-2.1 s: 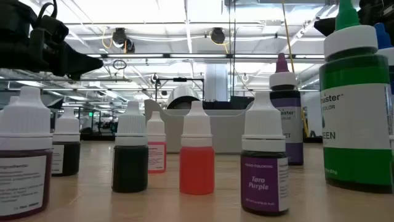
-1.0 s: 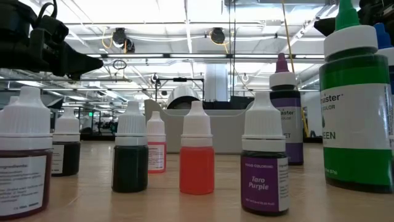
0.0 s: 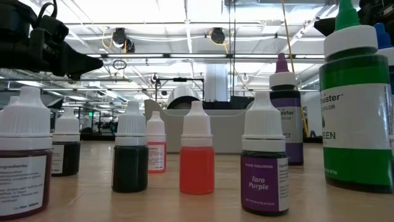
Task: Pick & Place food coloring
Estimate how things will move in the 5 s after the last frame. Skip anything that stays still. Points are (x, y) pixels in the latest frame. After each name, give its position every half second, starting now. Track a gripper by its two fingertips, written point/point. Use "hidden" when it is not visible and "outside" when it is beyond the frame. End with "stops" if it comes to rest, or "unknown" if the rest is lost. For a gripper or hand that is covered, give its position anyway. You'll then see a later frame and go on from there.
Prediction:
robot's left gripper: (104, 65)/(103, 64) (104, 65)/(103, 64) (104, 65)/(103, 64) (104, 65)/(103, 64) (104, 65)/(103, 64) (104, 65)/(103, 64) (104, 64)/(103, 61) (106, 61)/(105, 59) (81, 27)/(77, 24) (95, 55)/(93, 55) (96, 54)/(95, 53)
robot's right gripper: (317, 39)/(317, 39) (317, 39)/(317, 39) (317, 39)/(317, 39) (317, 39)/(317, 39) (317, 39)/(317, 39) (317, 39)/(317, 39) (317, 36)/(317, 36) (310, 56)/(310, 56) (314, 49)/(314, 49) (312, 19)/(312, 19) outside

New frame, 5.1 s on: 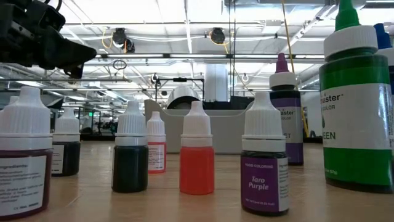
robot's left gripper: (97, 54)/(95, 53) (105, 53)/(103, 51) (106, 45)/(104, 43) (105, 39)/(103, 37) (105, 35)/(103, 34) (107, 39)/(107, 37) (107, 40)/(107, 38) (107, 40)/(107, 39) (108, 44)/(107, 43) stops

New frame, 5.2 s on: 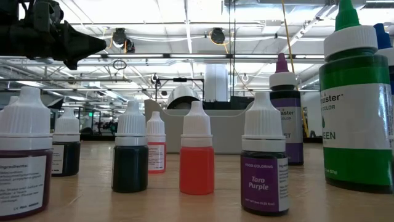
robot's right gripper: outside outside outside outside outside outside outside outside outside (273, 33)/(256, 49) (272, 59)/(254, 72)

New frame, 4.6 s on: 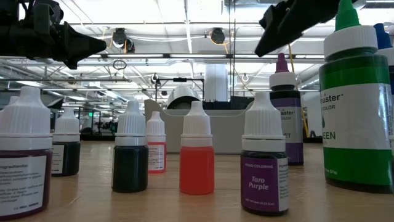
large violet food coloring bottle: (286, 113) (286, 113) (286, 113) (286, 113) (286, 113) (286, 113) (286, 113) (286, 113) (286, 113) (282, 113) (275, 111)
robot's right gripper: (273, 42)/(257, 57) (271, 65)/(254, 77) (269, 67)/(253, 81) (264, 30)/(248, 50) (269, 45)/(252, 60) (275, 48)/(257, 63) (283, 54)/(264, 68) (288, 88)/(270, 95) (277, 87)/(263, 94) (271, 88)/(264, 92) (261, 83)/(255, 86)

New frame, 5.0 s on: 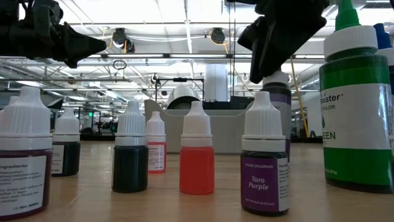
large violet food coloring bottle: (275, 111) (265, 112) (265, 112) (265, 112) (265, 112) (260, 111) (252, 110) (243, 109) stops
robot's right gripper: (261, 83)/(255, 86) (246, 40)/(246, 41) (252, 31)/(247, 39) (254, 59)/(239, 75) (258, 62)/(243, 77) (269, 90)/(254, 99) (263, 99)/(258, 102) (254, 60)/(239, 74) (241, 63)/(223, 79) (237, 91)/(220, 99) (234, 91)/(225, 96)

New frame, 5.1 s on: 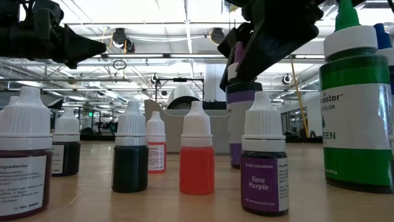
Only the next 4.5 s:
large violet food coloring bottle: (245, 109) (247, 94) (247, 93) (211, 73) (175, 53) (173, 78) (174, 100) (176, 112) (176, 115) (175, 117)
robot's right gripper: (235, 91)/(226, 96) (233, 71)/(225, 79) (233, 70)/(224, 78) outside (172, 41)/(175, 46) (165, 74)/(169, 77) (167, 86)/(172, 88) (168, 105)/(172, 106) (168, 110)/(172, 111) (161, 103)/(168, 105)

